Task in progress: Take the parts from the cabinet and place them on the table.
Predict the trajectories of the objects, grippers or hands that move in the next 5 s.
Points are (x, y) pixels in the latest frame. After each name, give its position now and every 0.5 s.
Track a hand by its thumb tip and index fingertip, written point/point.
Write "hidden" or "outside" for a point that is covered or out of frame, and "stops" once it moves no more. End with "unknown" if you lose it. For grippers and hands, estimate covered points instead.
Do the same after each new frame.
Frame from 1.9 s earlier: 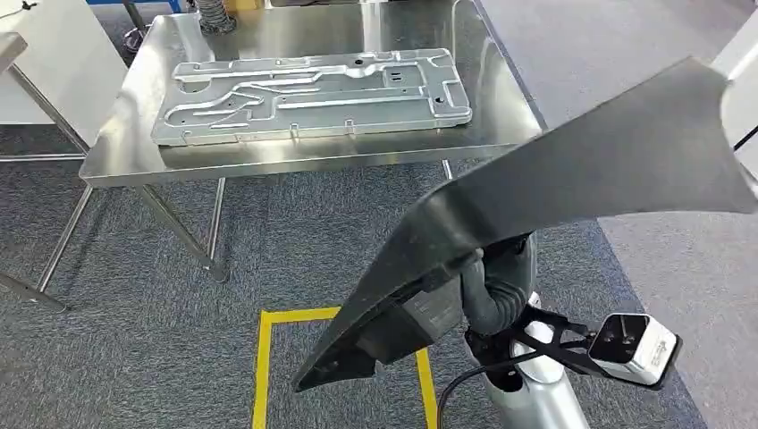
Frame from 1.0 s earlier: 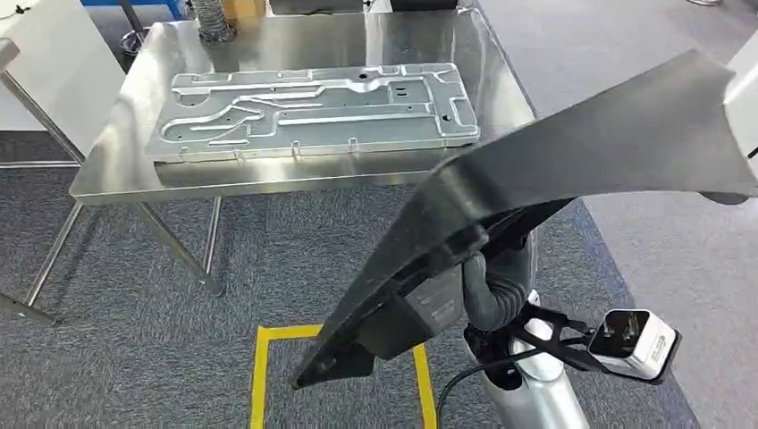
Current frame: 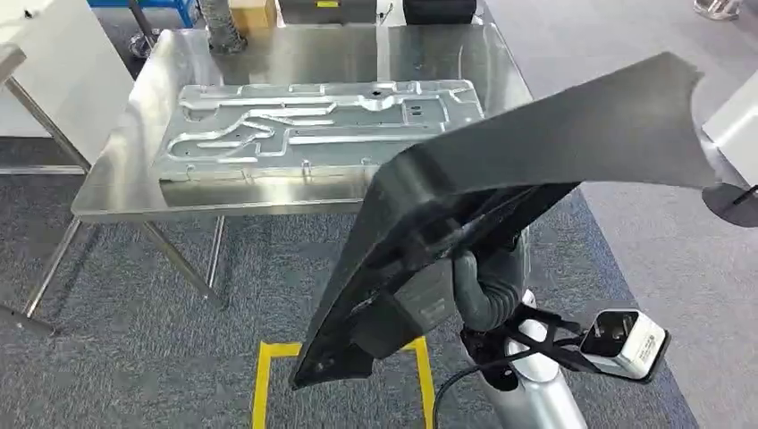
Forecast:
black plastic license plate holder: (476, 216) (478, 218) (511, 252) (544, 286) (571, 315) (571, 323) (571, 332) (570, 338) (564, 284) (525, 103) (427, 149)
five-fingered robot hand: (464, 252)/(488, 211) (468, 255)/(491, 213) (486, 271)/(502, 229) (505, 288)/(512, 245) (523, 302)/(523, 258) (537, 304)/(539, 264) (552, 306)/(555, 270) (564, 307)/(568, 273) (559, 271)/(568, 241) (516, 149)/(539, 137) (402, 149)/(404, 119)

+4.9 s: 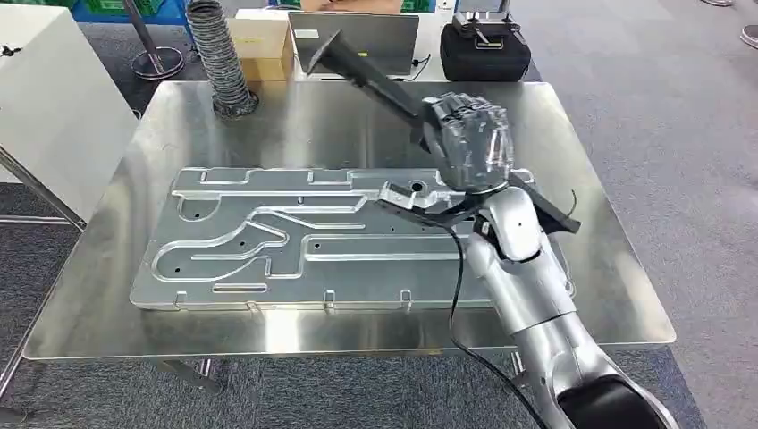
black plastic license plate holder: (445, 137) (354, 196) (374, 215) (377, 227) (365, 234) (364, 236) (370, 237) (369, 235) (379, 235) (377, 237) (380, 231)
five-fingered robot hand: (422, 134)/(428, 104) (324, 207)/(308, 179) (327, 226)/(310, 195) (325, 240)/(308, 193) (322, 253)/(308, 194) (327, 265)/(313, 208) (333, 267)/(318, 205) (340, 246)/(335, 179) (385, 211)/(411, 129) (518, 222)/(594, 154) (596, 291)/(685, 246)

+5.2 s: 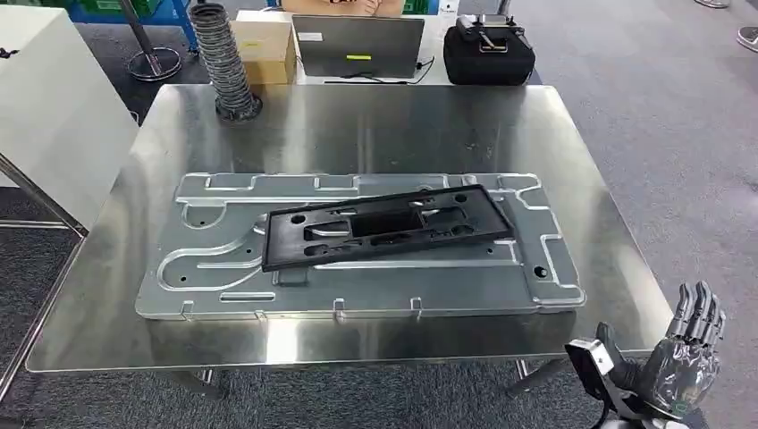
black plastic license plate holder: (386, 226) (377, 200) (370, 172) (364, 142) (362, 115) (357, 93) (357, 72) (355, 56) (356, 52) (349, 47) (354, 46)
five-fingered robot hand: (602, 325)/(685, 286) (610, 359)/(687, 330) outside outside outside outside outside outside outside outside outside

